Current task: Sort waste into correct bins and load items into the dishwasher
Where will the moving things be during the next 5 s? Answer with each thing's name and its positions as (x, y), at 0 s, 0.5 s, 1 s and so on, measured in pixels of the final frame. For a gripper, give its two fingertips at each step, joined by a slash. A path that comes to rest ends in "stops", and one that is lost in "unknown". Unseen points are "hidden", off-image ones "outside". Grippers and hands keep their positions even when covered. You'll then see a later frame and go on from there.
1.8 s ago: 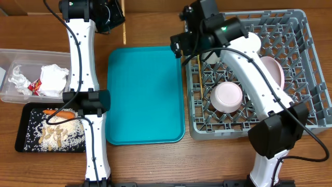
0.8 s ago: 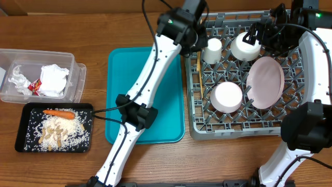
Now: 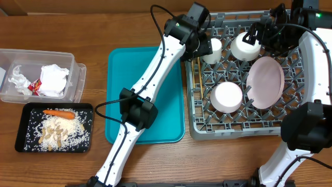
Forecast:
robot's left gripper: (191, 54)/(208, 49) (148, 14)/(171, 8) (94, 17)/(118, 6) (89, 19)/(113, 7) stops
robot's right gripper: (243, 40)/(265, 48) (241, 36)/(262, 45) (231, 31)/(250, 38) (231, 31)/(250, 38) (231, 31)/(250, 38) (232, 21)/(252, 27) (276, 2)/outside (253, 93)/(294, 77) (234, 109)/(266, 96) (231, 109)/(260, 98) (232, 109)/(260, 101)

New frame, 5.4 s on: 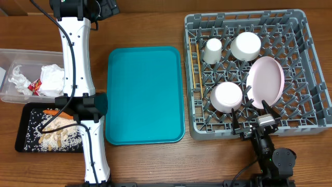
robot's left gripper: (89, 19)/(113, 8) (89, 20)/(113, 9) (91, 24)/(116, 13) (67, 21)/(100, 7) (81, 72)/(109, 62) (94, 105)/(117, 97) (96, 116)/(119, 109) (92, 113)/(118, 110) (89, 111)/(116, 109) stops

